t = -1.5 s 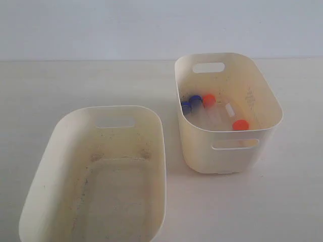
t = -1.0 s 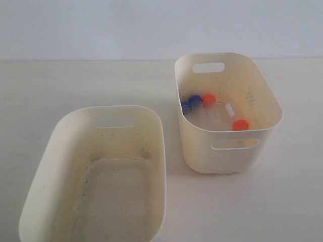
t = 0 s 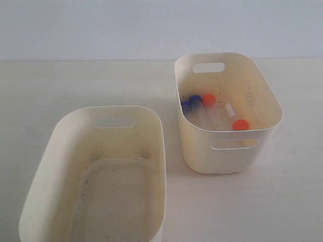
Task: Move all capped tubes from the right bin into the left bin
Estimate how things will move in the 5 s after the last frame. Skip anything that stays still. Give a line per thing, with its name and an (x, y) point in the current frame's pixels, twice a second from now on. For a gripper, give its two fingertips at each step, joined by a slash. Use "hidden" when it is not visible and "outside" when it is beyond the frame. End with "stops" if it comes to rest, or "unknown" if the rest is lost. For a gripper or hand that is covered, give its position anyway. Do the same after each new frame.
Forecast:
orange-capped clear tube: (213, 112) (213, 112) (213, 112) (214, 112) (215, 113) (217, 113) (218, 113) (217, 113) (218, 113) (220, 112) (224, 112)
blue-capped clear tube: (201, 113) (201, 113) (201, 113) (201, 113) (201, 113) (202, 113) (203, 113) (202, 113) (202, 113) (204, 113) (208, 111)
blue-capped clear tube: (192, 119) (192, 119) (192, 119) (192, 119) (193, 119) (193, 119) (193, 119) (192, 119) (192, 119) (195, 118) (199, 117)
orange-capped clear tube: (233, 113) (233, 113) (233, 113) (233, 113) (233, 114) (234, 114) (234, 114) (234, 114) (234, 114) (236, 114) (241, 113)
cream plastic bin: (227, 112) (227, 112) (227, 112) (227, 112) (228, 112) (229, 112) (229, 112) (228, 112) (228, 112) (230, 112) (234, 110)
robot's right gripper: outside outside (265, 31)/(265, 31) (224, 69)/(225, 69) (210, 97)/(226, 93) (207, 109)/(223, 106) (207, 115)/(222, 112) (209, 114)/(213, 113) (204, 114)/(223, 111) (211, 114)/(227, 111) (214, 118)/(230, 115)

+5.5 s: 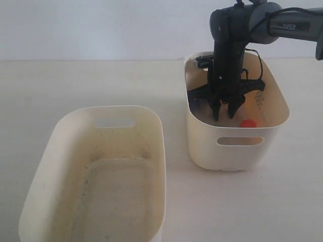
orange-capped clear tube: (225, 112) (191, 26) (162, 109) (133, 192) (132, 198) stops
robot's right gripper: (215, 117)/(229, 115) (179, 33)/(196, 34) (114, 143)/(134, 133) (129, 163)/(132, 161) (212, 67)/(212, 67) (211, 97)/(211, 97) (219, 86)/(219, 86) (221, 103)/(221, 103) (213, 113)/(223, 112) (199, 109)/(218, 111) (194, 110)/(222, 113)

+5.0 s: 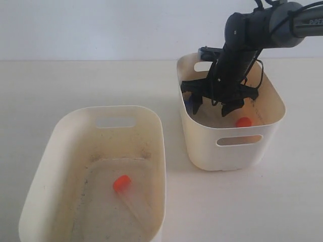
orange-capped clear tube: (132, 198) (132, 198) (132, 198) (135, 196) (138, 196) stops
blue-capped clear tube: (205, 111) (211, 112) (176, 43) (118, 155) (80, 223) stops
blue-capped clear tube: (195, 118) (196, 118) (196, 118) (196, 118) (196, 118) (196, 118) (196, 118) (196, 118) (196, 118) (194, 119) (170, 109)
cream plastic bin: (230, 110) (231, 110) (231, 110) (231, 110) (231, 110) (231, 110) (231, 110) (231, 110) (231, 110) (222, 108) (224, 109)
robot's right gripper: (194, 110)/(222, 113) (204, 116)/(217, 117) (164, 57)/(181, 58) (107, 149)/(125, 138) (177, 26)/(177, 26) (223, 62)/(223, 62) (209, 102)/(209, 102) (202, 108)/(209, 108) (187, 110)/(220, 112) (187, 123)/(203, 125) (192, 100)/(205, 101)

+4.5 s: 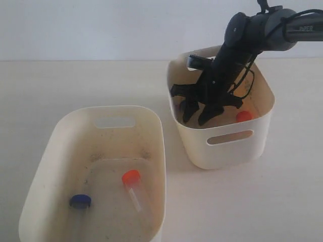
orange-capped clear tube: (138, 196) (138, 196) (138, 196) (138, 196) (140, 195) (149, 193) stops
blue-capped clear tube: (194, 119) (170, 109) (147, 100) (127, 102) (121, 151) (104, 187) stops
robot's right gripper: (187, 123)/(203, 125) (192, 100)/(205, 101) (178, 39)/(193, 43) (124, 127)/(137, 117) (114, 134)/(128, 124) (213, 6)/(214, 6) (222, 69)/(222, 69) (234, 99)/(234, 99) (233, 119)/(233, 119) (224, 127)/(240, 120) (213, 130)/(251, 117)

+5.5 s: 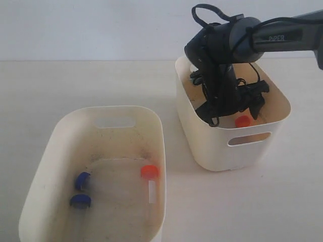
blue-capped clear tube: (104, 187) (104, 187) (104, 187) (104, 187) (104, 187) (104, 187) (110, 183) (118, 177) stops
orange-capped clear tube: (234, 110) (235, 111) (233, 118) (231, 126) (211, 80) (134, 100) (106, 197) (129, 221) (134, 225) stops
robot's right gripper: (219, 132)/(254, 116) (216, 125)/(250, 113) (226, 131)/(242, 125) (227, 143)/(243, 136) (216, 87)/(236, 83) (101, 83)/(122, 79) (106, 114)/(107, 113) (155, 69)/(157, 68) outside outside outside

